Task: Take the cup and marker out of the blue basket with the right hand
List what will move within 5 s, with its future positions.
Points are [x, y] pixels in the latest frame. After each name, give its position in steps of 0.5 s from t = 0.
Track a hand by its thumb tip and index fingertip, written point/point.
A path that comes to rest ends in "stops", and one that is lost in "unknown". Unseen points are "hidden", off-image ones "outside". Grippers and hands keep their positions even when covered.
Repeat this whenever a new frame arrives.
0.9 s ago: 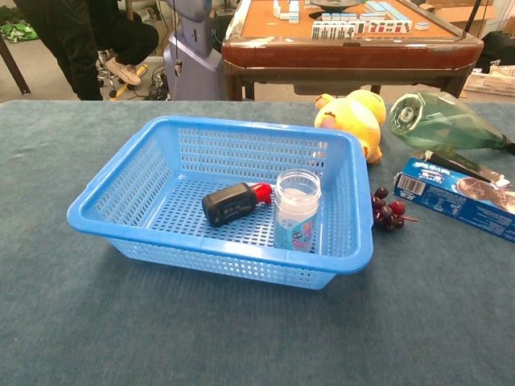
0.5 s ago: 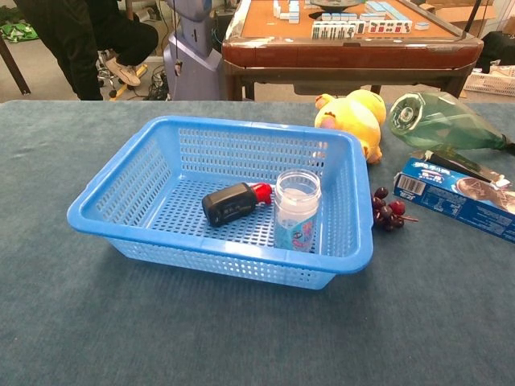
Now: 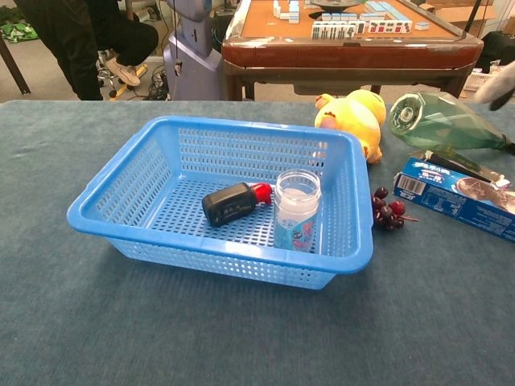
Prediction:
clear plastic cup with blue label: [296, 212] [296, 212] [290, 207] [305, 143] [417, 95] [472, 177] [457, 224] [452, 242] stops
right robot hand: [513, 165]/[472, 100] [349, 204]/[284, 131] [294, 221]/[254, 179] [299, 156]/[276, 126] [414, 106]/[387, 73] [480, 188]/[441, 151] [483, 221]/[415, 152] [465, 171]/[385, 77] [352, 160]/[272, 71] [267, 205]/[198, 138] [250, 223]/[192, 174]

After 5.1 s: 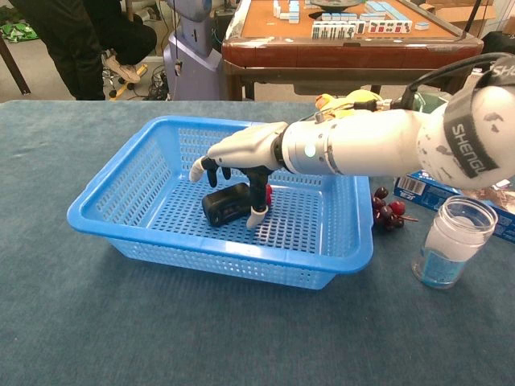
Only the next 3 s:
black marker with red cap: [235, 203] [235, 204] [228, 170] [326, 74] [433, 135] [401, 196] [399, 195]
right robot hand: [249, 225]/[193, 179] [233, 214]/[211, 191] [222, 177]/[205, 155] [319, 81]/[301, 53] [428, 142]/[409, 120] [416, 188]/[364, 135] outside

